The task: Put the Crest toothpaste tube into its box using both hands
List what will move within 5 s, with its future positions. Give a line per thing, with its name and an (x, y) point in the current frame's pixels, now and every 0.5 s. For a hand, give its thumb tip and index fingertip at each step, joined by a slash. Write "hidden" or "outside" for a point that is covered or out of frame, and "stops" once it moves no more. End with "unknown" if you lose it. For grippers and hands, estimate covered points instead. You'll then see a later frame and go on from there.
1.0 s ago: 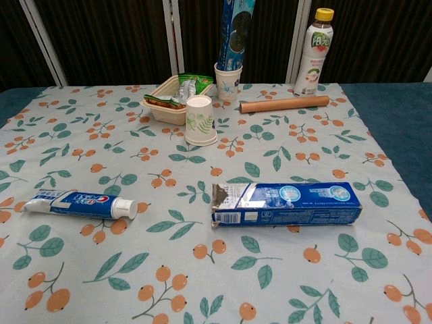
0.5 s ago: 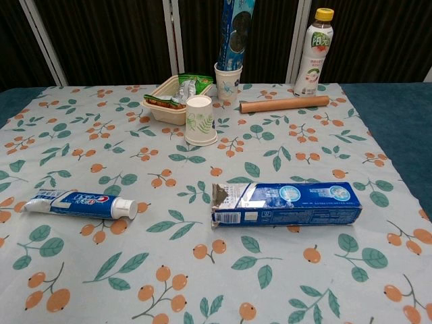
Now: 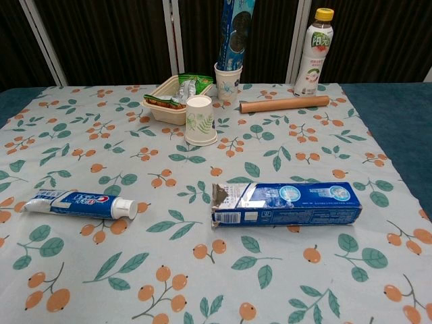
blue toothpaste box: (286, 205) (286, 205) (286, 205) (287, 206) (288, 211) (302, 164) (329, 145) (335, 142) (344, 139) (354, 128) (357, 124)
Crest toothpaste tube: (81, 205) (81, 205) (81, 205) (81, 205) (81, 205) (81, 205) (81, 205) (81, 205) (80, 205) (107, 150) (152, 80)
left robot hand: outside outside outside outside outside outside (24, 195)/(38, 164) (39, 210)/(52, 182) (49, 216)/(49, 195) (74, 158)/(70, 137) (116, 85)/(112, 62)
right robot hand: outside (429, 169)/(394, 99) (321, 205)/(289, 143) (286, 218)/(263, 165) (286, 224)/(271, 186) (299, 179)/(283, 137) (323, 159)/(310, 117) (329, 156)/(316, 113) (337, 152)/(325, 110) (349, 139)/(338, 98) (351, 136)/(340, 93)

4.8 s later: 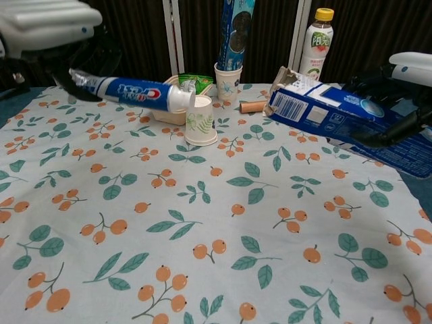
blue toothpaste box: (358, 124) (355, 124) (359, 125) (361, 119) (362, 88) (384, 57) (414, 28) (421, 26) (428, 25) (428, 46) (372, 163)
Crest toothpaste tube: (132, 91) (181, 64) (216, 58) (264, 58) hidden hidden hidden hidden hidden hidden hidden
left robot hand: (99, 99)/(92, 76) (143, 65)/(141, 41) (177, 54)/(178, 29) (224, 50)/(229, 25) (296, 26)/(304, 2) outside outside outside outside outside outside
right robot hand: (353, 136)/(342, 93) (348, 137)/(338, 94) (351, 137)/(343, 93) (356, 129)/(353, 83) (360, 103)/(373, 55) (381, 73)/(406, 28) (413, 35)/(431, 1) outside outside outside (350, 201)/(346, 156)

